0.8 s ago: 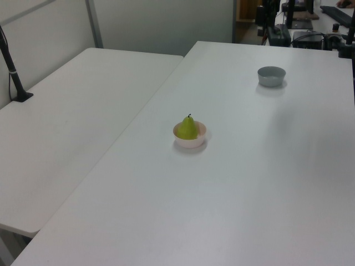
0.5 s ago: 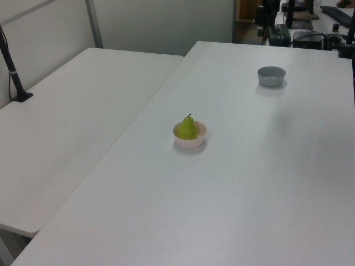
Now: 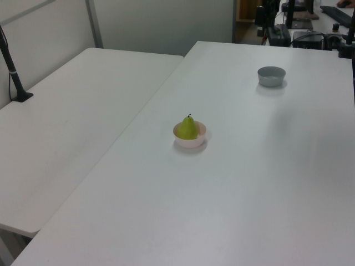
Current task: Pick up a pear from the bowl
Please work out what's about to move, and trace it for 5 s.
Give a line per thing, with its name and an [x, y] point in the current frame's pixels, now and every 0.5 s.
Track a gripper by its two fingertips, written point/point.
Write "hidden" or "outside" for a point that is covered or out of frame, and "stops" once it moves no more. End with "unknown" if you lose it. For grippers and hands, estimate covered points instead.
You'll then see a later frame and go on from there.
green pear: [187, 130] [187, 130] [187, 130] [187, 130] [187, 130] [187, 130] [186, 130] [183, 127] [180, 95] [202, 75] [222, 85]
gripper: [272, 27]/[262, 35] [269, 31]/[259, 40] [244, 47]/[236, 57] [211, 85]/[202, 97] [195, 112]/[185, 126] [194, 124]/[186, 137] [192, 126]/[185, 137] [191, 124]/[184, 135] [185, 91]/[176, 100] [209, 68]/[201, 76] [229, 79]/[223, 89]

